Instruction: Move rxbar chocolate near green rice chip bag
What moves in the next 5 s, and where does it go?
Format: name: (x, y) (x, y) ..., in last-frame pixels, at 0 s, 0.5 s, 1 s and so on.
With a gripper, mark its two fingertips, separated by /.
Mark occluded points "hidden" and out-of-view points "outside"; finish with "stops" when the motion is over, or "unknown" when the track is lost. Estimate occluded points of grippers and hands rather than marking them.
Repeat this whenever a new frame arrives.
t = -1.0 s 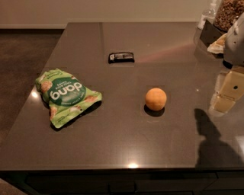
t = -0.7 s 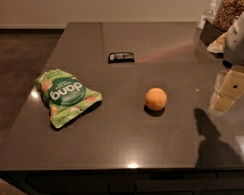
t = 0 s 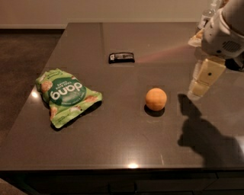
robot gripper: (193, 98)/(189, 43) (176, 87)/(175, 40) (164, 79)/(164, 38) (154, 76)/(154, 38) (144, 73)/(145, 39) (133, 72)/(136, 41) (125, 71)/(129, 43) (120, 70)/(126, 44) (119, 68)/(125, 43) stops

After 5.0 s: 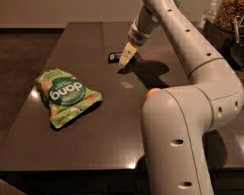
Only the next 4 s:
black rxbar chocolate bar: (122, 58) (122, 58) (120, 58) (119, 59) (119, 58) (119, 58) (115, 62) (110, 69) (104, 76)
robot gripper: (120, 67)/(126, 45) (120, 68)/(126, 46) (121, 65)/(124, 50) (121, 61)/(122, 54) (121, 60)/(122, 54) (122, 58)/(122, 53) (118, 62)/(118, 58) (113, 69)/(112, 64) (107, 75)/(106, 70)

